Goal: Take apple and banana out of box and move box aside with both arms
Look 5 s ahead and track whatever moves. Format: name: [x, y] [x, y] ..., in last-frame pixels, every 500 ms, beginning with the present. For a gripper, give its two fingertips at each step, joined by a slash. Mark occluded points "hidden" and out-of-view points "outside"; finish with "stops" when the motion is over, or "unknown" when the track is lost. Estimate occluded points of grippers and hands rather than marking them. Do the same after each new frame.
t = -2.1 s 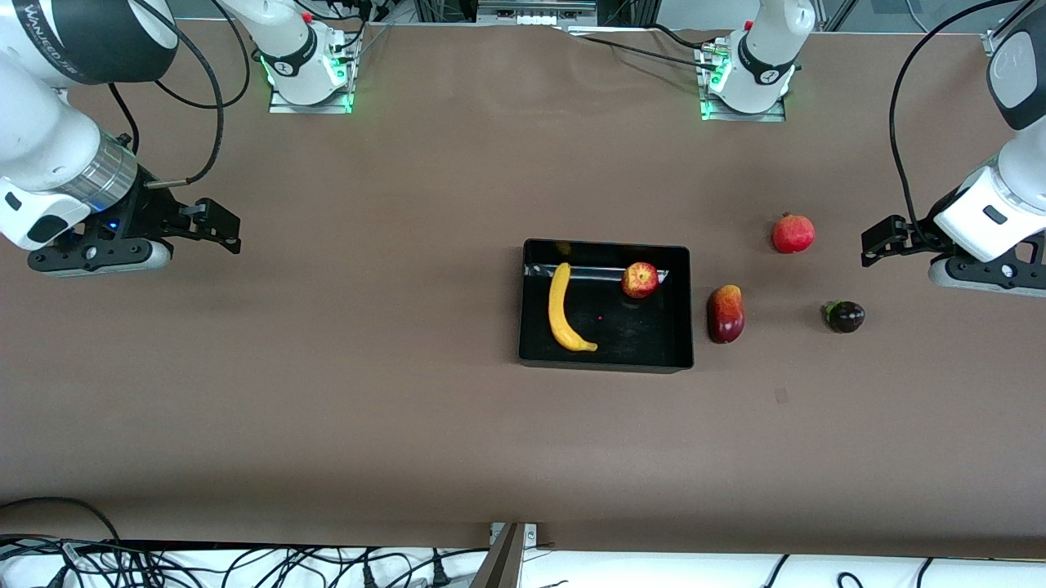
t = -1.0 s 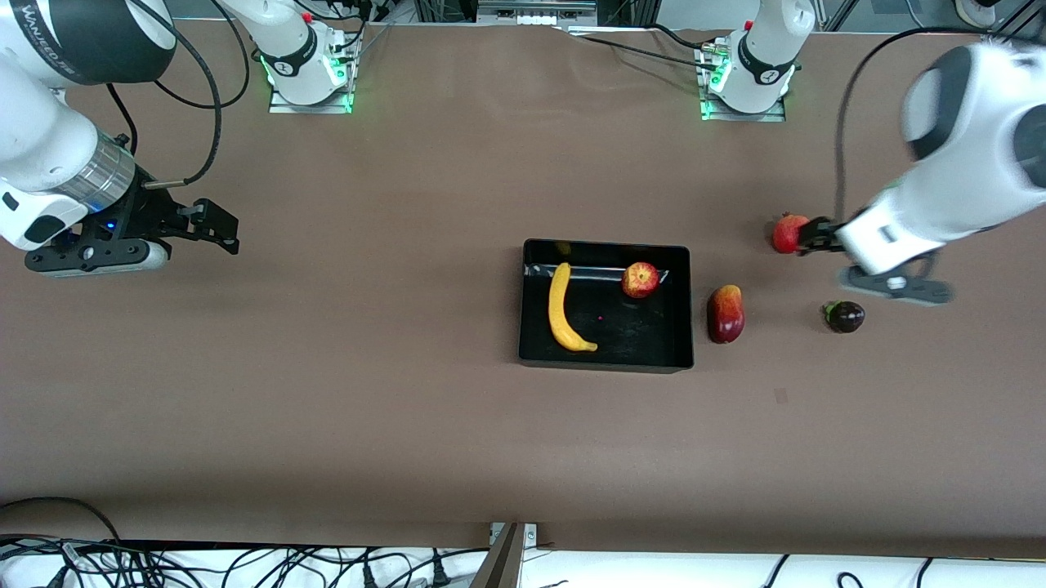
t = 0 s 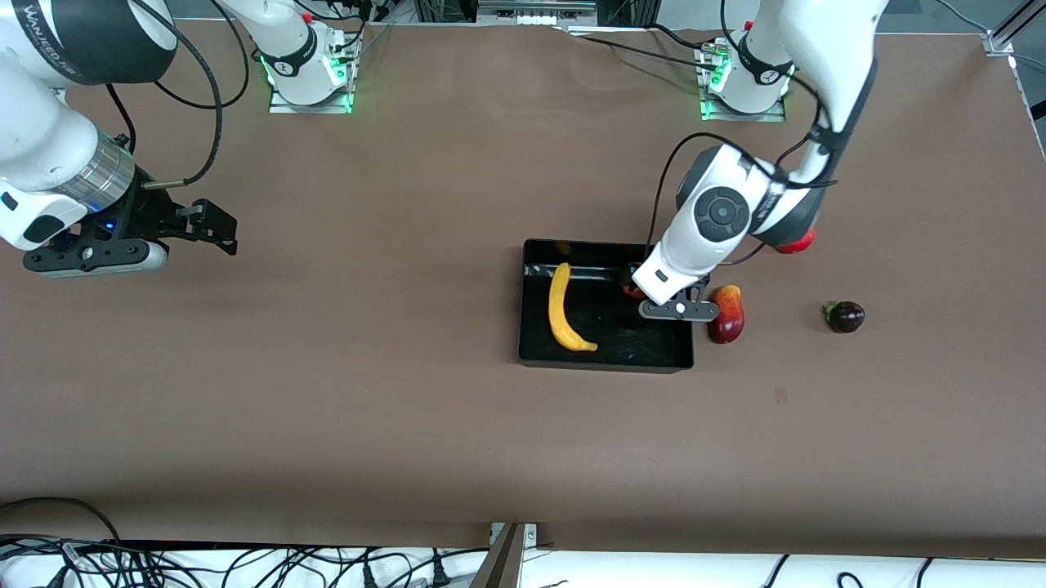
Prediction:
red-yellow apple: [641, 279] [643, 281] [644, 276] [726, 259] hidden [735, 232] stops
robot's left gripper: [632, 286]/[677, 288] [622, 276]/[664, 280] [631, 271]/[659, 273] [712, 250]/[744, 255] [723, 225]/[749, 235] [720, 238]/[765, 248] [605, 266]/[651, 270] [572, 281]/[613, 289] [568, 278]/[609, 288] [549, 285]/[591, 291] [541, 281]/[579, 286]
robot's right gripper: [170, 255]/[232, 249] [169, 255]/[231, 250] [171, 255]/[233, 249] [195, 264]/[254, 258] [198, 268]/[257, 260] [206, 273]/[266, 263] stops

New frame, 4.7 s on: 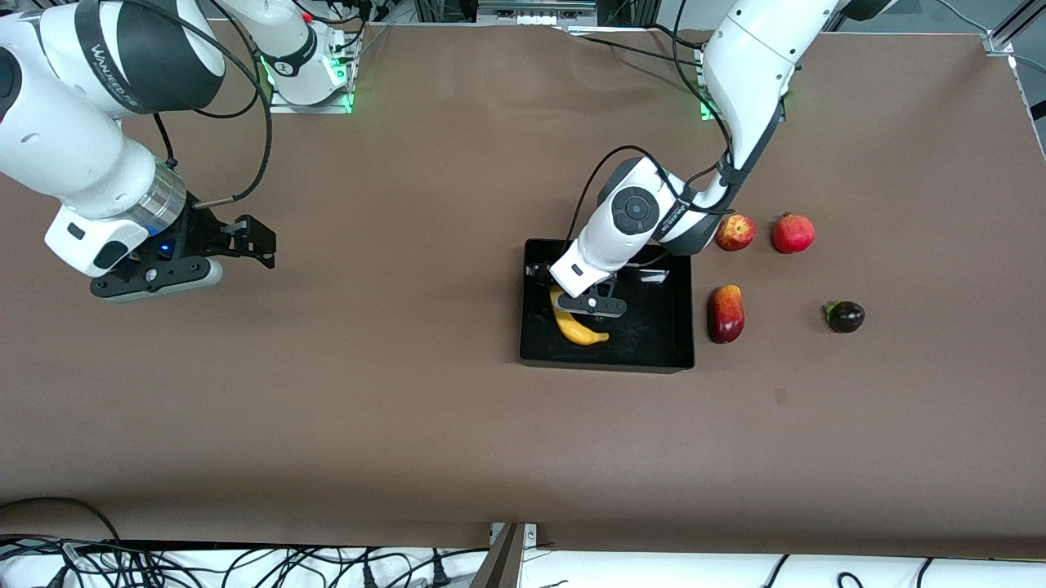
yellow banana: [569, 310] [570, 311] [577, 319] [636, 329] [720, 338] [791, 349] [786, 344] stops
robot's left gripper: [546, 286]/[586, 291] [546, 281]/[571, 285] [551, 290]/[567, 293] [589, 290]/[607, 291] [760, 315]/[780, 319] [779, 315]/[796, 319] [781, 317]/[824, 328] [855, 229]/[918, 239] [865, 218]/[932, 227] [869, 227]/[936, 235] [885, 224]/[952, 230]
robot's right gripper: [208, 275]/[269, 263] [208, 275]/[269, 263] [208, 275]/[269, 263] [208, 275]/[269, 263] [208, 275]/[269, 263] [208, 275]/[269, 263] [208, 275]/[269, 263] [208, 275]/[269, 263] [209, 275]/[270, 263] [316, 279]/[370, 265] [455, 282]/[502, 279]

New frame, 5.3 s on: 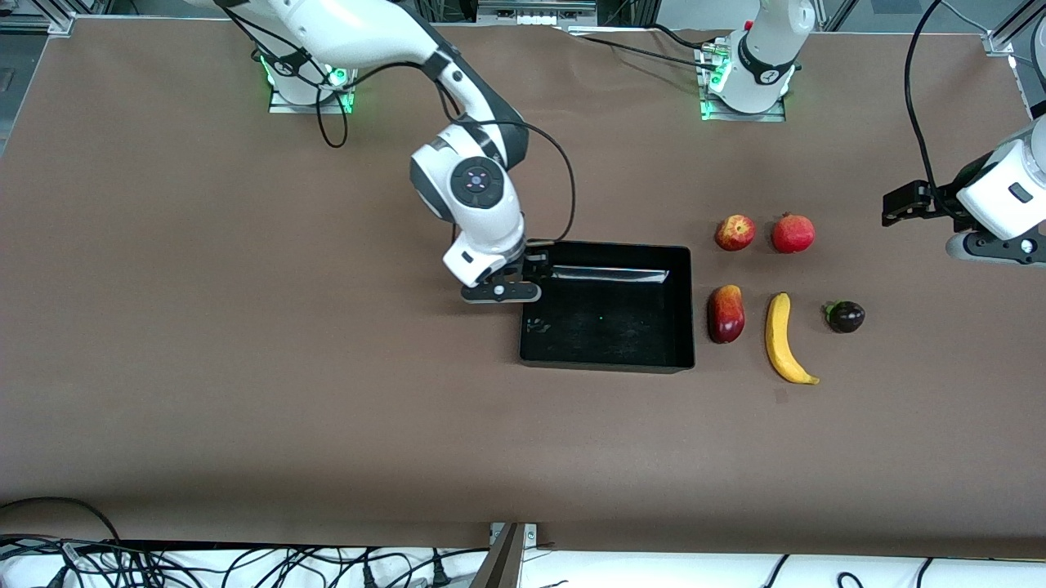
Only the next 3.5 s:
black rectangular box: [606, 305] [606, 305] [583, 311] [497, 333] [405, 346] [382, 342] [375, 335] [371, 330]
robot's left gripper: [886, 220]/[952, 226] [880, 215]/[946, 221] [872, 217]/[937, 223] [868, 219]/[932, 226] stops
robot's right gripper: [490, 279]/[535, 277] [512, 281]/[535, 281] [518, 288]/[520, 288] [414, 322]/[417, 321] [307, 334]/[309, 334] [296, 322]/[298, 322] [288, 321]/[300, 319] [212, 297]/[266, 290]

